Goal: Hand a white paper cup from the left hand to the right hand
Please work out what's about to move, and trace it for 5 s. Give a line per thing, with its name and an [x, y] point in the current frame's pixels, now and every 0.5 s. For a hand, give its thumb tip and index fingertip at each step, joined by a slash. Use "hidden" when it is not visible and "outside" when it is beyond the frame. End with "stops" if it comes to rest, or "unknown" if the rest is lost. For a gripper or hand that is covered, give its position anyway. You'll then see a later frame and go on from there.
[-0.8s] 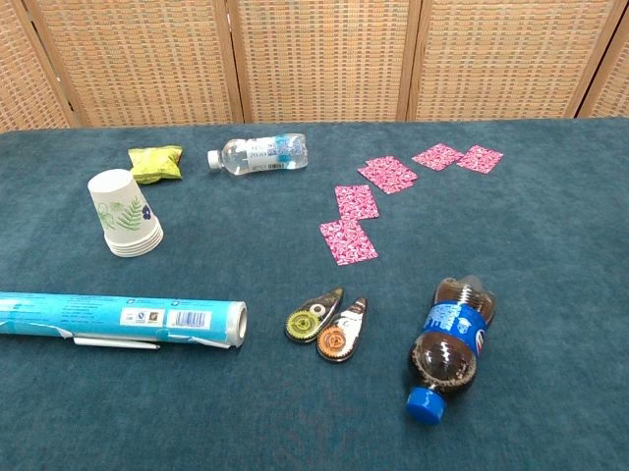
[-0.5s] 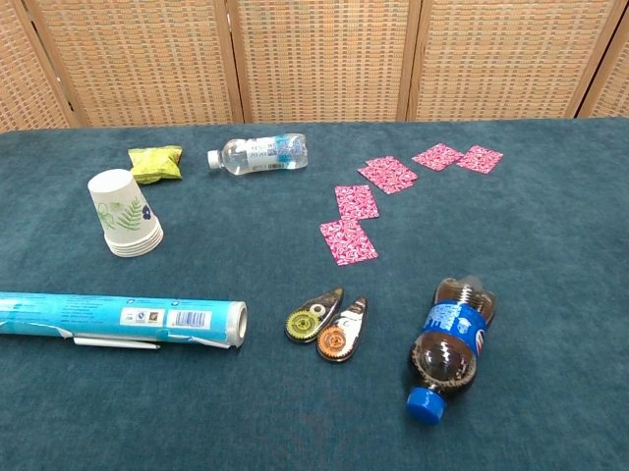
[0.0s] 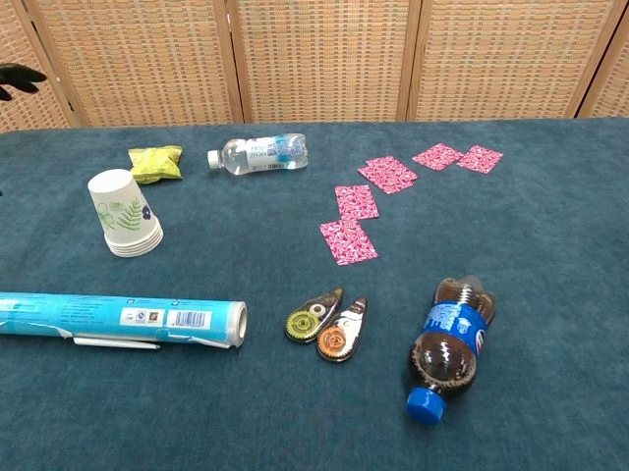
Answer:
stack of white paper cups with green leaf print: [125, 212] [125, 212] [125, 213] [131, 186] [165, 144] [271, 117] [348, 104] [374, 92] [382, 94] [384, 95] [382, 90]
white paper cup with green flower print: [127, 218] [127, 218] [127, 219] [135, 192] [171, 150] [280, 123] [357, 108] [383, 96] [392, 98] [394, 98] [393, 90]
left robot hand: [1, 193]/[46, 78] [89, 210]/[127, 149] [100, 213]/[125, 173] [106, 188]/[122, 145] [137, 148]/[140, 104] [239, 115]/[229, 85] [315, 98]/[303, 89] [341, 86]/[329, 85] [349, 88]/[338, 88] [352, 90]/[342, 93] [353, 95]/[344, 99]
right robot hand: outside outside outside outside outside [627, 110]/[613, 31] [575, 117]/[534, 43] [516, 117]/[477, 53] [455, 118]/[418, 66] [418, 108]/[382, 71] [417, 92]/[391, 70]

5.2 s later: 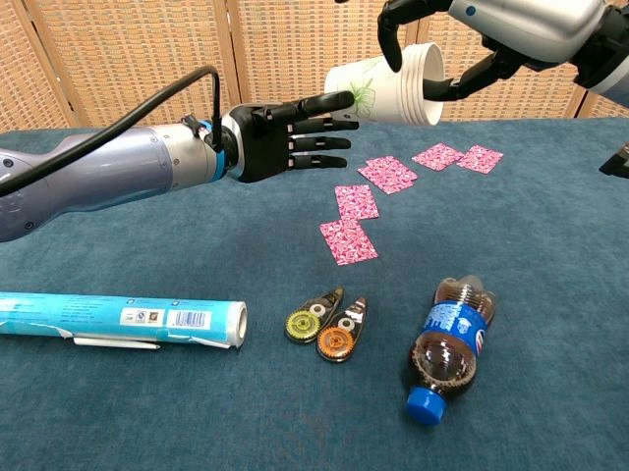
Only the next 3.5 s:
stack of white paper cups with green leaf print: [382, 88] [383, 89] [387, 94] [363, 91] [289, 91] [201, 123] [137, 182] [111, 213]
white paper cup with green flower print: [393, 87] [394, 88] [398, 93] [427, 93] [484, 94] [515, 135] [559, 215] [621, 275]
left robot hand: [354, 98]/[345, 101] [355, 101]/[347, 104] [358, 105]/[350, 107] [335, 102]/[327, 101] [264, 89]/[258, 77] [181, 110]/[182, 85] [132, 145]/[136, 99] [117, 139]/[121, 67]
right robot hand: [416, 88]/[397, 72] [417, 90]/[414, 78] [426, 92]/[427, 82] [465, 88]/[469, 78] [534, 88]/[525, 70] [560, 126]/[540, 110] [565, 171]/[512, 135] [582, 180]/[484, 106]

